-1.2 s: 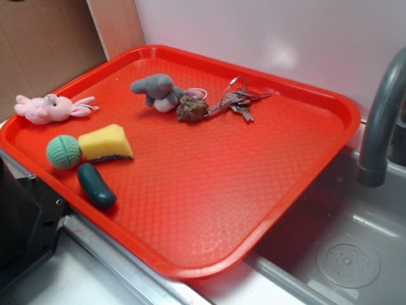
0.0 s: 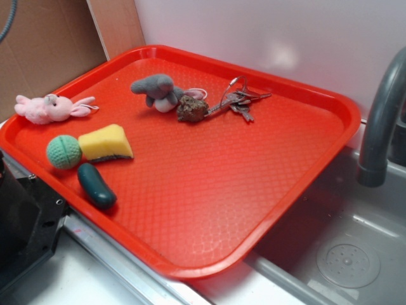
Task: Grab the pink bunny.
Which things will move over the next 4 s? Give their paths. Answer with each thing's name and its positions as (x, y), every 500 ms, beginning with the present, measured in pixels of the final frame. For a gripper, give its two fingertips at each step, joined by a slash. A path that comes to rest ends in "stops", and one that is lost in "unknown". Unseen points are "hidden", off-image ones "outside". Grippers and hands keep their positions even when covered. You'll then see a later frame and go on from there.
pink plush bunny: (52, 109) (52, 109) (52, 109) (52, 109) (52, 109) (52, 104) (50, 79) (48, 55) (37, 30)
robot's right gripper: outside outside (31, 76)/(17, 106) (36, 105)/(17, 138) (45, 90)/(28, 119) (47, 97)/(30, 126) (69, 101)/(56, 124) (65, 89)/(58, 105) (51, 31)/(59, 45)

